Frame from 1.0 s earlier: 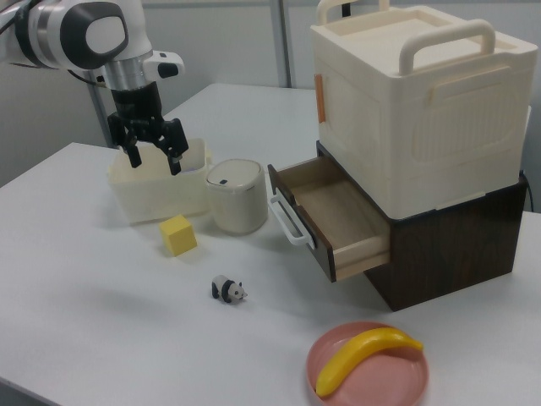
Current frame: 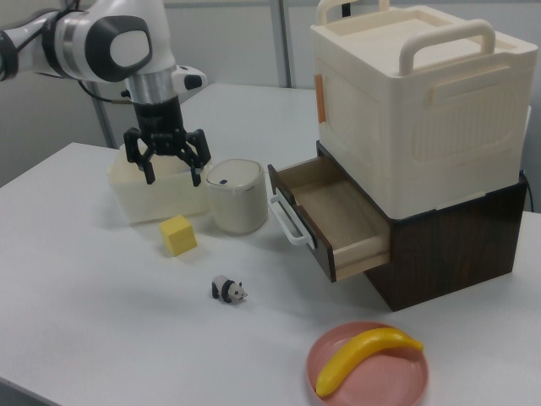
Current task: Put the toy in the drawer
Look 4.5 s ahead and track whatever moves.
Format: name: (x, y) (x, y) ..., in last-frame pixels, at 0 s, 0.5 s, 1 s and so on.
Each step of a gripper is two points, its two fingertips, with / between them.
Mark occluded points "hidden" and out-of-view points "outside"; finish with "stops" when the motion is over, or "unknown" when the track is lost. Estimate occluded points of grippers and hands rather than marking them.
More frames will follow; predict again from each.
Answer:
panda toy: (228, 289) (228, 289) (228, 289) (232, 286) (237, 257) (247, 227) (271, 194) (301, 198) (330, 225) (327, 227)
gripper: (197, 185)/(154, 183) (223, 218)/(179, 228) (239, 260)/(199, 275) (242, 283)/(222, 293) (246, 276)/(230, 285) (251, 216)/(234, 224) (269, 182)/(252, 191) (313, 174)/(296, 184) (331, 166)/(299, 185) (276, 169)/(237, 182)

